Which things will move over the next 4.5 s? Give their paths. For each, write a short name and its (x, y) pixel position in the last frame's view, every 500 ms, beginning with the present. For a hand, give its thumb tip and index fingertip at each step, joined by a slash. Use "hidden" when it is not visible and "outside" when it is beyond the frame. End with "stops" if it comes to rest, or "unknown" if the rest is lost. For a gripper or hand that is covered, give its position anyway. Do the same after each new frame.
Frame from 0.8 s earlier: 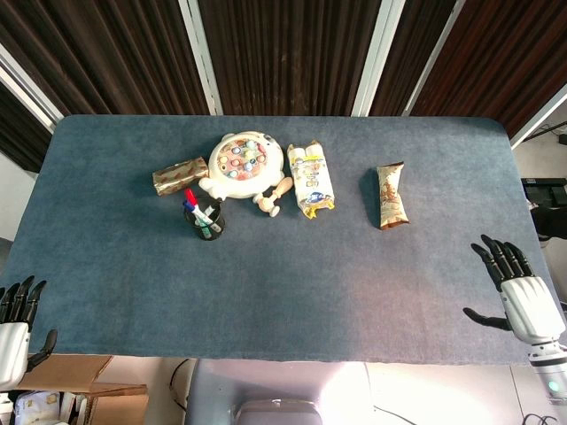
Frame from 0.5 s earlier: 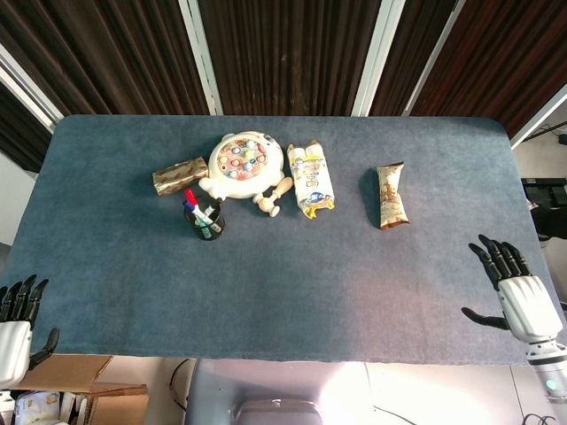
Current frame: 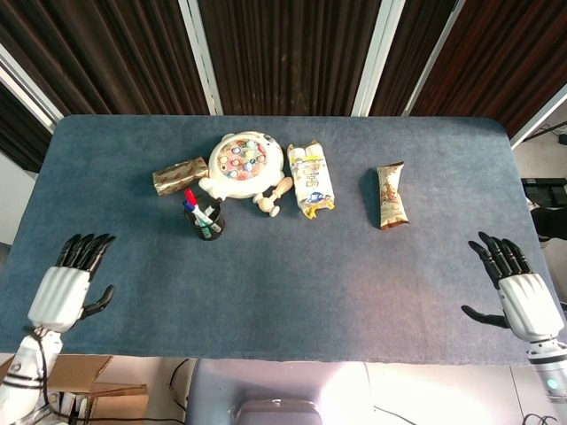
blue-capped marker: (203, 217) (203, 217) (203, 217) (203, 217) (199, 213) (188, 206) (185, 216) (206, 238) (232, 245) (244, 241)
black mesh pen holder: (206, 220) (206, 220) (206, 220) (206, 220) (205, 217) (195, 207) (188, 201) stops
red-capped marker: (198, 213) (198, 213) (198, 213) (198, 213) (196, 213) (186, 208) (178, 203) stops
black-capped marker: (209, 212) (209, 212) (209, 212) (209, 212) (202, 209) (185, 201) (177, 195) stops
left robot hand: (112, 286)/(114, 236) (163, 243)/(166, 205) (192, 213)/(193, 186) (190, 208)/(189, 187) (192, 208)/(190, 189) (191, 209)/(189, 193) (191, 219)/(188, 204) (212, 244)/(209, 228) (237, 252)/(236, 235) (249, 247)/(249, 231)

